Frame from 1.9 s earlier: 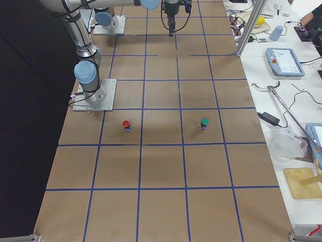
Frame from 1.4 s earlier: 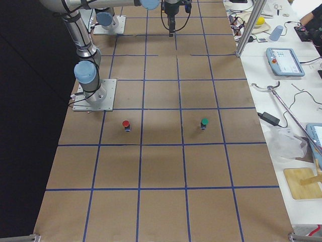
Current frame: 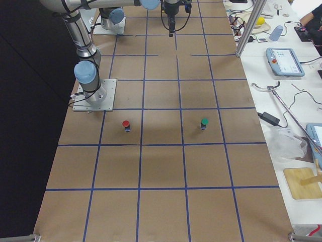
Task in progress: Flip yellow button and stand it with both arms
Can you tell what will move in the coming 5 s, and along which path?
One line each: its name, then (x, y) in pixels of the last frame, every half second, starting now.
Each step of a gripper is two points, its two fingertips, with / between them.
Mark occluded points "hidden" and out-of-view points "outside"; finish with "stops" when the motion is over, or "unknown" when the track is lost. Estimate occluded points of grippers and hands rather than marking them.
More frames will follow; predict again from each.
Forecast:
robot's left gripper: outside/(162, 2) (167, 1)/(161, 5) (167, 3)/(162, 7) (167, 4)/(162, 7) (167, 5)/(164, 6) (169, 6)/(167, 7) (166, 7)/(164, 6) (162, 8)/(161, 5) (161, 3)/outside outside outside
robot's right gripper: (170, 26)/(171, 36) (170, 26)/(171, 36) (170, 26)/(171, 36) (170, 26)/(171, 36) (170, 26)/(171, 36) (170, 26)/(171, 36) (170, 26)/(171, 36) (170, 26)/(171, 36) (171, 27)/(172, 37) (174, 28)/(174, 40) (174, 20)/(170, 34)

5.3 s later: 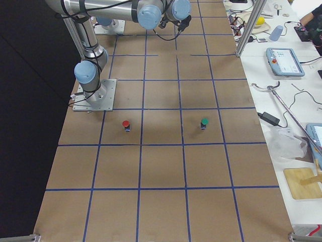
yellow push button: hidden hidden hidden hidden hidden hidden hidden hidden hidden (160, 68) (165, 79)
robot's left gripper: outside outside outside outside outside outside outside outside outside (168, 1)/outside outside
robot's right gripper: (171, 9)/(163, 23) outside/(157, 6) outside/(156, 2) outside/(156, 2) outside outside outside outside (165, 9)/(159, 14) (164, 49)/(160, 54) (170, 78)/(167, 82)

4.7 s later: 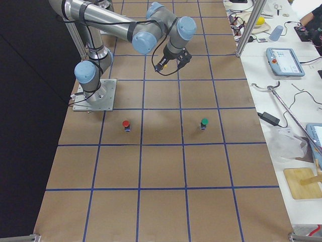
yellow push button: (160, 68) (169, 89) (171, 102) (169, 109) (167, 117) (166, 118) (164, 120) (164, 122) stops
robot's right gripper: (165, 62)/(161, 67) (175, 88)/(171, 91) (175, 100)/(169, 102) (176, 106)/(170, 109) (172, 115)/(165, 117) (169, 118)/(162, 120) (167, 118)/(161, 120) (168, 120)/(162, 122) (168, 122)/(162, 124) (167, 122)/(158, 124) (168, 121)/(156, 123)

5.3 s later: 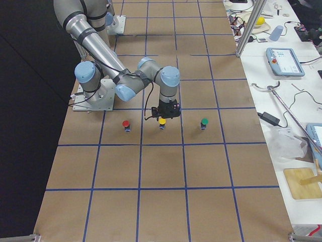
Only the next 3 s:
robot's right gripper: (171, 118)/(158, 120) (179, 99)/(165, 102) (182, 59)/(169, 65) (175, 32)/(168, 41) (170, 26)/(169, 36) (168, 27)/(167, 36) (167, 27)/(166, 36)

